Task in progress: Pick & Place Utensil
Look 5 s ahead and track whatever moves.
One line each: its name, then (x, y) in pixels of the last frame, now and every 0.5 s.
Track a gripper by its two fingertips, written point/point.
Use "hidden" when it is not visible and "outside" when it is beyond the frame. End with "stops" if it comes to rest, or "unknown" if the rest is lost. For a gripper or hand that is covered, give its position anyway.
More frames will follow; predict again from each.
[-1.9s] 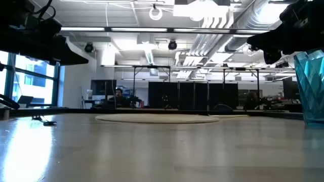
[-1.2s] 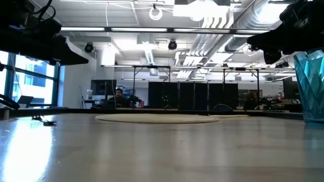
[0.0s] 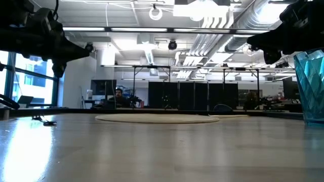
robot's left gripper: (88, 56)/(88, 56) (64, 6)/(64, 6) outside outside outside outside stops

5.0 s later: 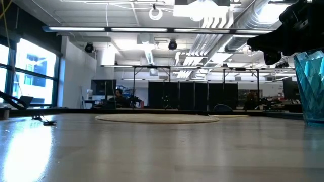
white ribbed bowl: hidden hidden (9, 55) (83, 71) (143, 88) (159, 92) (157, 103) (158, 103) stops
robot's left gripper: outside outside outside (82, 72)/(82, 72) (133, 90)/(133, 90) (157, 92)/(157, 92) (154, 107)/(154, 107) (152, 105)/(152, 106) (151, 96)/(149, 97) (142, 58)/(139, 56) (152, 42)/(152, 40)

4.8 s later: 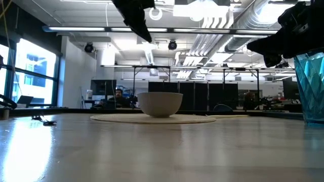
metal fork: (44, 121) (44, 121) (44, 121) (44, 121) (44, 121) (44, 121) (45, 121) (47, 121) (50, 121) (52, 118) (57, 110)
robot's left gripper: (151, 42)/(151, 40) (150, 45)/(150, 43) (98, 68)/(97, 64) (72, 81)/(69, 81) (49, 86)/(42, 88) (32, 105)/(20, 111) (37, 109)/(22, 111) (42, 112)/(31, 114) (49, 119)/(39, 121) (54, 120)/(53, 120) (68, 111)/(67, 111)

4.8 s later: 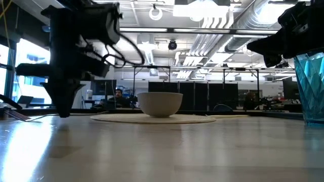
metal fork: (52, 116) (64, 100) (75, 84) (95, 81) (161, 43) (169, 67) (170, 75) (173, 89) (173, 92) (175, 102) (179, 106)
robot's left gripper: (65, 115)/(65, 115) (73, 91)/(72, 91) (86, 83)/(86, 83) (104, 80)/(104, 80) (165, 39)/(165, 39) (177, 60)/(177, 60) (175, 69)/(175, 69) (175, 89)/(175, 89) (174, 94)/(174, 94) (173, 99)/(174, 99) (172, 92)/(173, 92)

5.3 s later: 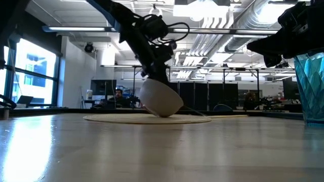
white ribbed bowl: (160, 99) (160, 99) (158, 100) (154, 102) (150, 104) stops
metal fork: (181, 105) (182, 105) (183, 104) (185, 105) (188, 115) stops
robot's left gripper: (167, 89)/(169, 89) (160, 91)/(161, 90) (152, 93)/(153, 93) (140, 93)/(141, 93) (143, 88)/(144, 88) (175, 56)/(177, 55) (192, 78)/(194, 76) (196, 100)/(200, 99) (196, 109)/(200, 108) (199, 112)/(203, 112) (200, 116)/(203, 117)

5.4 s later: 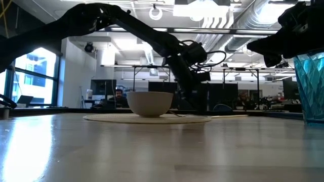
metal fork: (188, 115) (188, 115) (188, 115) (188, 115) (188, 115) (188, 115) (188, 115) (189, 115) (190, 115) (196, 117) (201, 117)
wooden chopsticks: (229, 116) (229, 116) (229, 116) (229, 116) (229, 116) (229, 116) (229, 116) (229, 117) (229, 117) (235, 117) (237, 117)
robot's left gripper: (200, 111)/(203, 112) (198, 114)/(203, 115) (199, 113)/(203, 114) (192, 107)/(195, 108) (188, 114)/(191, 114) (188, 115)/(191, 116) (187, 115)/(190, 116) (189, 115)/(189, 115) (189, 116)/(189, 116) (188, 118)/(188, 118) (194, 118)/(197, 119)

